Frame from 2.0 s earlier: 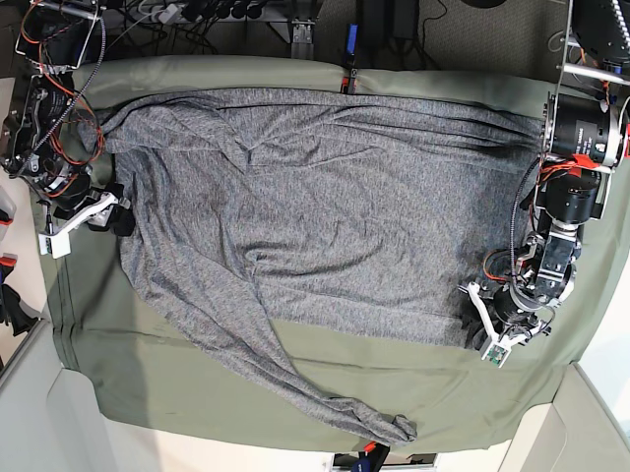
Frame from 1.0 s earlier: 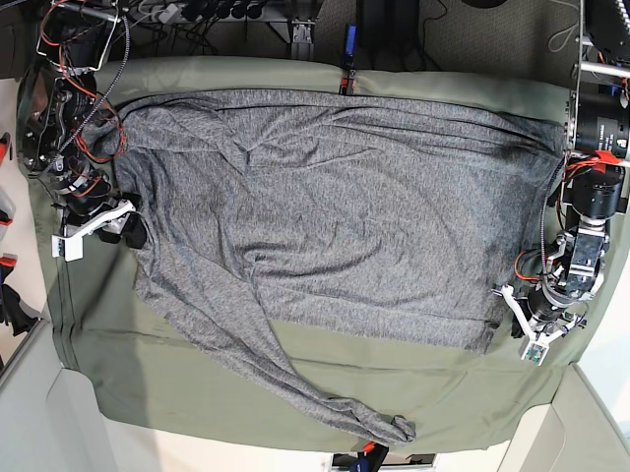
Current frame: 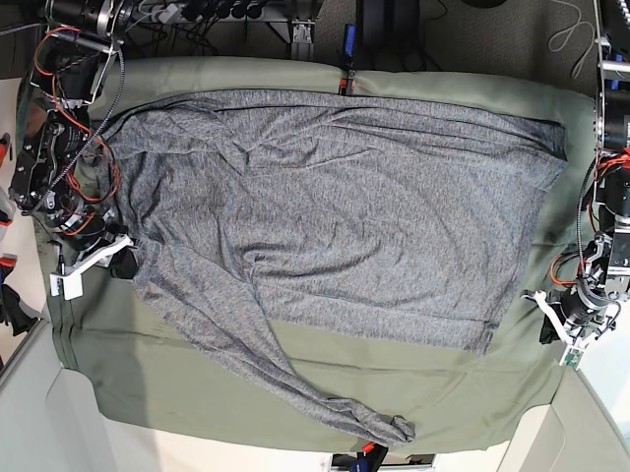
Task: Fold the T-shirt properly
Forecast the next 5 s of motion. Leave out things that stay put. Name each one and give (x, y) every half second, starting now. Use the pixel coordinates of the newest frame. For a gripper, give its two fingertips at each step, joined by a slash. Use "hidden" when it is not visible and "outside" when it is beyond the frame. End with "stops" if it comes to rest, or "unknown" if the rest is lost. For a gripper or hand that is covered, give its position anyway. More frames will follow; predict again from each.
grey long-sleeved T-shirt: (320, 220) (320, 220) (320, 220) (322, 220) (327, 222) (329, 222) (342, 226) (339, 217) (332, 200) (327, 192) (328, 189)
robot's left gripper: (541, 342)/(540, 341) (526, 339)/(507, 332) (509, 322)/(484, 317) (510, 327)/(509, 326) (515, 330)/(514, 330) (513, 328)/(511, 327) (540, 342)/(539, 341) (552, 315)/(551, 314) (564, 268)/(562, 268) (584, 232)/(583, 232) (592, 234)/(577, 232)
robot's right gripper: (123, 286)/(122, 286) (119, 267)/(117, 267) (125, 265)/(111, 263) (114, 274)/(100, 271) (128, 293)/(103, 284) (140, 276)/(138, 276) (135, 279)/(133, 279) (119, 245)/(117, 245) (110, 229)/(109, 229) (101, 199)/(99, 199) (102, 209)/(80, 203)

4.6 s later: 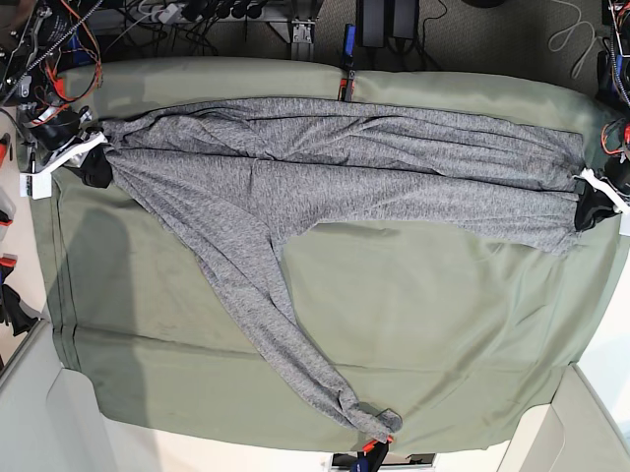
grey long-sleeved T-shirt: (326, 191) (329, 189) (332, 187) (338, 186) (346, 183) stops
robot's left gripper: (584, 230)/(583, 230) (593, 236)/(577, 235) (577, 267)/(561, 262) (576, 268)/(560, 263) (576, 268)/(560, 264) (576, 275)/(557, 270) (524, 300)/(504, 293) (415, 331)/(393, 324) (380, 335)/(358, 332) (376, 331)/(353, 327) (366, 323)/(365, 323)
robot's right gripper: (95, 196)/(94, 196) (101, 219)/(79, 214) (216, 319)/(183, 323) (249, 289)/(241, 290) (302, 252)/(300, 253) (287, 205)/(249, 223) (134, 241)/(134, 241) (112, 191)/(112, 191) (104, 178)/(104, 178) (109, 178)/(109, 178) (117, 180)/(117, 180)

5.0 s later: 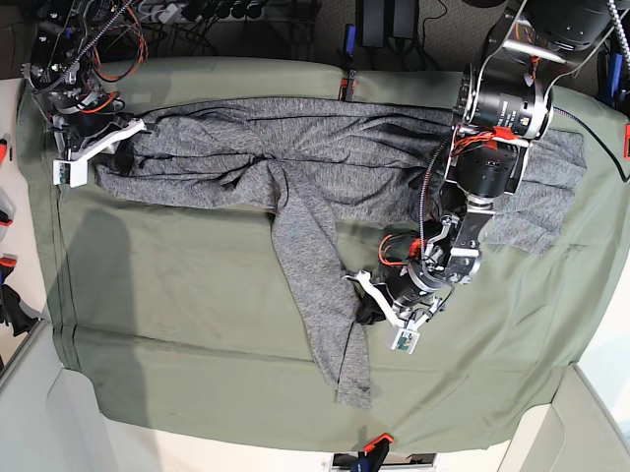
robot's left gripper: (366, 323)/(365, 323) (398, 322)/(397, 321) (488, 269)/(487, 268) (509, 267)/(477, 246) (492, 260)/(464, 246) (481, 263)/(479, 262) (543, 236)/(541, 235) (560, 220)/(539, 216) (605, 215)/(585, 218) (604, 200)/(586, 206) (605, 185)/(592, 193)
robot's right gripper: (117, 180)/(117, 180) (116, 183)/(116, 183) (116, 185)/(116, 185) (116, 185)/(116, 185) (117, 186)/(117, 186) (119, 186)/(119, 186) (116, 188)/(115, 188) (111, 191)/(111, 191) (111, 191)/(111, 191) (116, 191)/(115, 191) (117, 193)/(117, 193)

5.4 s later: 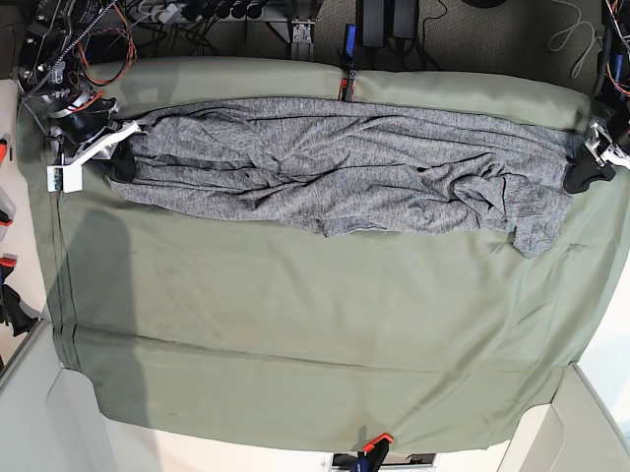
grey long-sleeved T-shirt: (351, 168) (349, 168) (347, 168) (333, 167) (311, 166) (293, 165) stops
robot's left gripper: (582, 180)/(573, 189) (574, 194)/(564, 201) (545, 206)/(533, 213) (518, 205)/(516, 205) (426, 212)/(424, 209) (345, 179)/(324, 151) (318, 174)/(296, 141) (311, 172)/(291, 138) (347, 176)/(330, 142) (401, 239)/(374, 213) (384, 199)/(383, 198)
robot's right gripper: (119, 192)/(119, 192) (121, 189)/(121, 189) (121, 189)/(121, 189) (121, 189)/(121, 189) (120, 188)/(120, 188) (130, 193)/(109, 191) (91, 201)/(61, 195) (133, 187)/(103, 183) stops

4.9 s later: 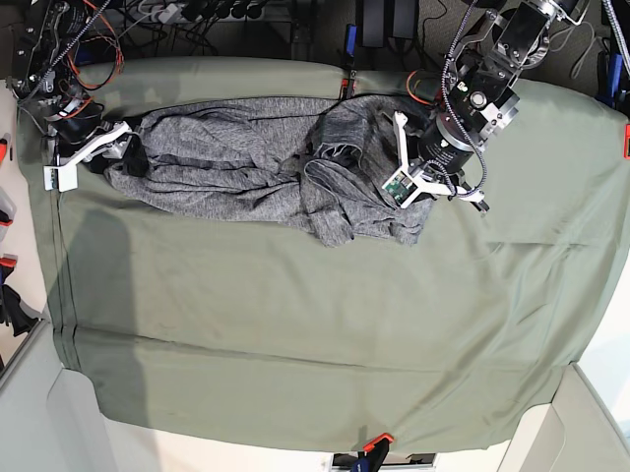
grey long-sleeved T-shirt: (289, 164) (291, 164) (293, 164) (299, 163) (354, 165) (358, 165) (358, 165) (363, 171) (372, 182) (382, 194) (400, 203)
robot's left gripper: (398, 200)/(397, 199) (322, 187)/(321, 185) (265, 157)/(264, 156) (343, 208)/(342, 207) (482, 205)/(480, 204) (496, 180)/(494, 180) (450, 136)/(449, 135) (391, 114)/(390, 112) (407, 151)/(406, 150) (449, 228)/(448, 227) (458, 271)/(457, 270)
robot's right gripper: (133, 187)/(102, 183) (132, 187)/(102, 183) (121, 180)/(111, 180) (135, 209)/(133, 209) (335, 216)/(333, 217) (448, 201)/(429, 217) (350, 284)/(349, 285) (295, 289)/(295, 289) (314, 289)/(314, 289) (305, 285)/(305, 285) (301, 285)/(301, 285)

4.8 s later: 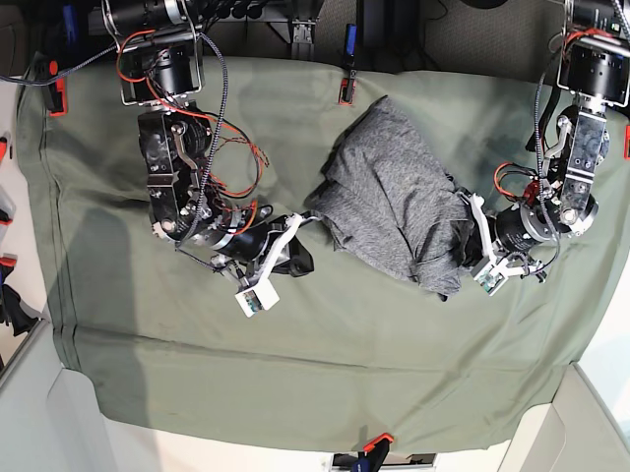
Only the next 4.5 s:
grey long-sleeved T-shirt: (396, 202) (406, 205) (411, 206) (416, 211) (417, 212) (415, 213) (411, 214) stops
robot's left gripper: (462, 262)/(461, 261) (524, 310)/(523, 309) (434, 248)/(433, 247) (488, 268)/(487, 267) (524, 255)/(523, 255) (500, 219)/(499, 219) (454, 252)/(453, 252) (465, 275)/(464, 274) (542, 205)/(541, 204) (540, 43)/(539, 42)
robot's right gripper: (302, 284)/(302, 284) (301, 281)/(301, 281) (302, 282)/(302, 282) (304, 281)/(304, 281) (306, 279)/(306, 279) (351, 227)/(350, 227) (358, 185)/(358, 185) (349, 188)/(349, 188) (225, 190)/(225, 190) (172, 56)/(172, 56)

